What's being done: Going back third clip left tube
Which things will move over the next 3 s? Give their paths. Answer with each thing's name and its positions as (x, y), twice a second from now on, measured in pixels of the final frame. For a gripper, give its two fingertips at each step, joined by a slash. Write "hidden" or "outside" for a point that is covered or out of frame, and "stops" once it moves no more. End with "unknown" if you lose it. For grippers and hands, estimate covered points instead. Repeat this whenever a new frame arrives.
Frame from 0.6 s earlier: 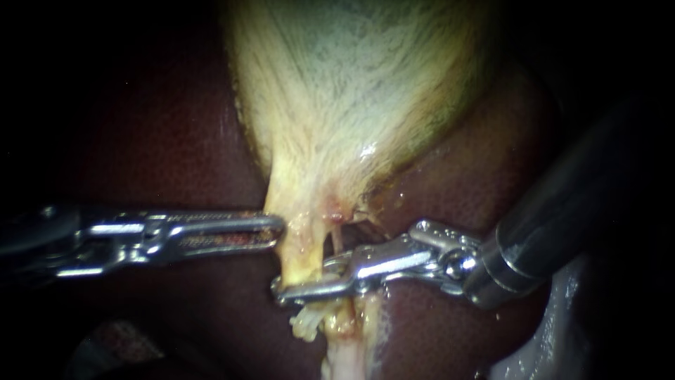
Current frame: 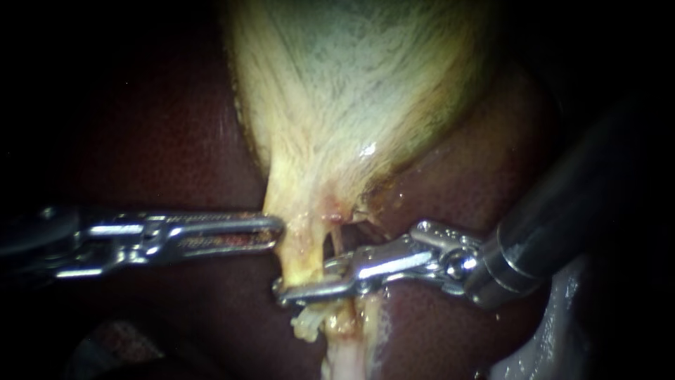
white surgical clip: (312, 288) (313, 282) (314, 276) (313, 275) (314, 275) (324, 271) (334, 268)
yellowish gallbladder duct: (307, 264) (308, 264) (309, 264) (310, 264) (311, 264) (320, 262) (330, 261)
left gripper: (285, 226)/(281, 234) (284, 226)/(280, 236) (283, 227)/(279, 236) (283, 228)/(278, 236) (284, 228)/(280, 236) (299, 225)/(294, 234) (315, 222)/(310, 231)
right gripper: (275, 285)/(280, 299) (277, 282)/(285, 315) (289, 273)/(300, 323) (344, 241)/(350, 299) (393, 208)/(406, 271) (412, 201)/(423, 265) (410, 204)/(421, 269)

